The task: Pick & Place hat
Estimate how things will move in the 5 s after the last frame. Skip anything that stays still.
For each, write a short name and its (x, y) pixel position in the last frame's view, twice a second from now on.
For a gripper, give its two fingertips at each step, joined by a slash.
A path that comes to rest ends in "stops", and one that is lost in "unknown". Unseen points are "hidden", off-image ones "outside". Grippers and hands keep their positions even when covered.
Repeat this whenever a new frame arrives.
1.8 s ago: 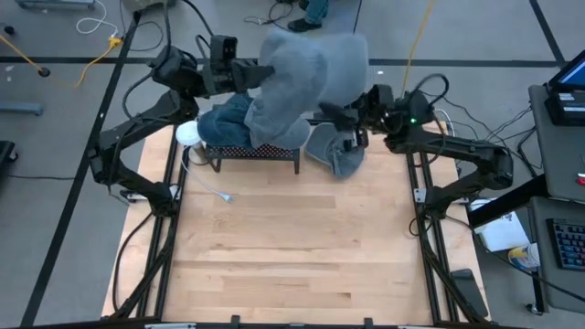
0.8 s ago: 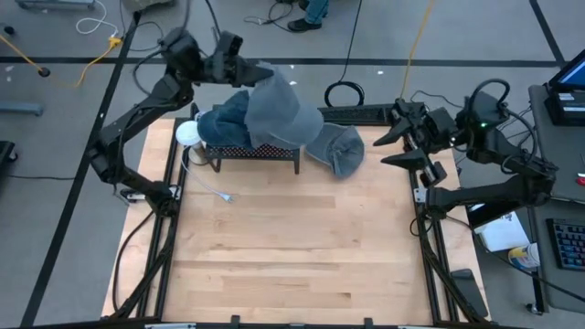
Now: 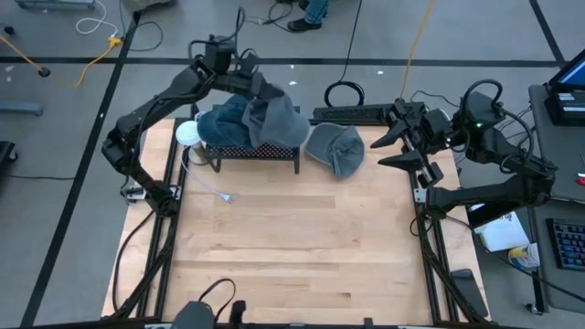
grey-blue baseball cap: (335, 149) (335, 149) (335, 149) (335, 149) (335, 149) (335, 149) (335, 149) (335, 149) (335, 148) (338, 148) (342, 160)
robot's left gripper: (283, 93)/(283, 93) (270, 103)/(270, 103) (259, 111)/(260, 111) (247, 102)/(260, 105) (234, 92)/(249, 95) (221, 85)/(233, 88) (222, 82)/(232, 85) (223, 82)/(232, 84) (223, 82)/(233, 85) (224, 79)/(233, 82) (226, 69)/(233, 73)
robot's right gripper: (379, 160)/(371, 147) (379, 160)/(371, 147) (378, 161)/(371, 148) (376, 161)/(369, 148) (351, 151)/(349, 139) (332, 147)/(338, 131) (323, 164)/(327, 149) (324, 177)/(327, 163) (322, 169)/(324, 157) (325, 159)/(325, 158) (336, 173)/(336, 173)

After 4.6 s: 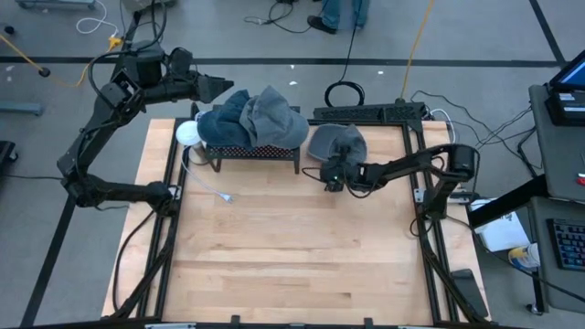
grey-blue baseball cap: (338, 148) (343, 163) (350, 148) (362, 115) (388, 88) (356, 48) (332, 29) (303, 35) (303, 36) (290, 56) (274, 79)
robot's left gripper: (225, 79)/(233, 82) (226, 67)/(233, 71) (226, 67)/(233, 70) (226, 66)/(233, 69) (230, 61)/(230, 68) (235, 51)/(226, 63) (267, 52)/(254, 67) (280, 58)/(266, 74) (274, 64)/(267, 70) (263, 58)/(261, 59) (240, 51)/(238, 51)
robot's right gripper: (327, 160)/(327, 159) (339, 176)/(339, 176) (352, 157)/(352, 156) (371, 125)/(371, 124) (404, 107)/(404, 106) (375, 67)/(375, 66) (357, 41)/(357, 40) (330, 44)/(330, 44) (330, 44)/(330, 44) (316, 68)/(315, 58) (325, 129)/(322, 108)

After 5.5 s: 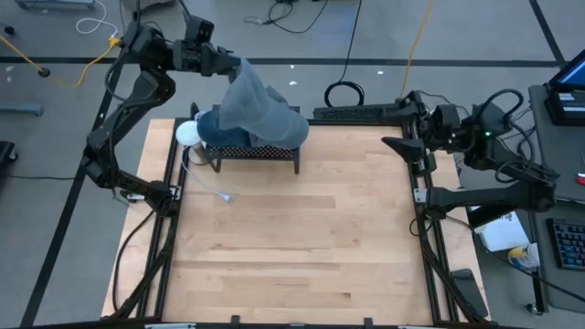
grey-blue baseball cap: (257, 103) (273, 95) (276, 86) (278, 97) (281, 112) (282, 119) stops
robot's left gripper: (242, 63)/(240, 63) (261, 54)/(259, 53) (272, 50)/(270, 51) (277, 71)/(277, 73) (284, 94)/(284, 96) (281, 99)/(280, 100) (265, 106)/(265, 108) (255, 117)/(255, 119) (253, 106)/(258, 115) (240, 105)/(250, 115) (230, 103)/(241, 112)
robot's right gripper: (382, 138)/(378, 118) (380, 137)/(378, 118) (381, 142)/(378, 122) (378, 144)/(375, 124) (378, 144)/(375, 124) (378, 144)/(375, 124) (374, 144)/(372, 124) (350, 152)/(347, 135) (349, 153)/(347, 135) (349, 152)/(346, 135) (345, 146)/(345, 128)

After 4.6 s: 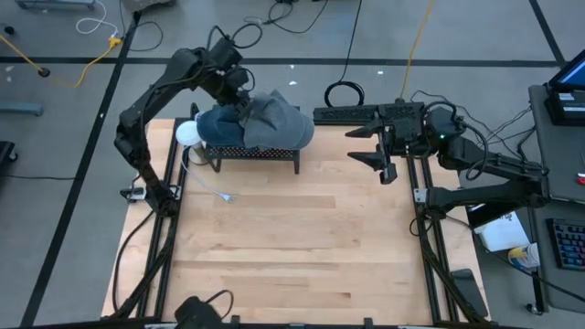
robot's left gripper: (238, 104)/(249, 114) (227, 106)/(238, 117) (231, 127)/(238, 142) (242, 149)/(247, 165) (241, 158)/(246, 173) (235, 161)/(239, 174) (229, 162)/(233, 175) stops
robot's right gripper: (348, 152)/(346, 135) (345, 145)/(345, 128) (344, 186)/(338, 172) (342, 194)/(338, 181) (357, 193)/(354, 180) (359, 177)/(360, 166) (368, 168)/(368, 156) (374, 161)/(375, 151) (380, 159)/(381, 150) (385, 137)/(392, 133) (378, 140)/(385, 136)

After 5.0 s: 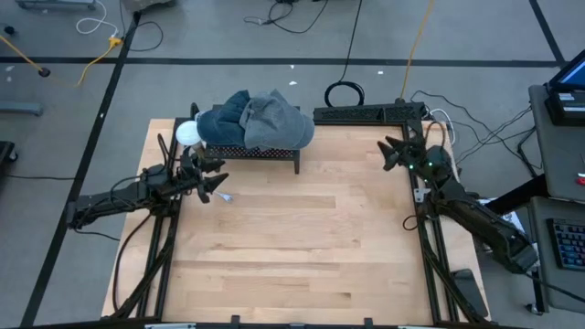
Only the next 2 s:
robot's right gripper: (378, 140)/(385, 136) (374, 157)/(383, 151) (374, 149)/(382, 143) stops

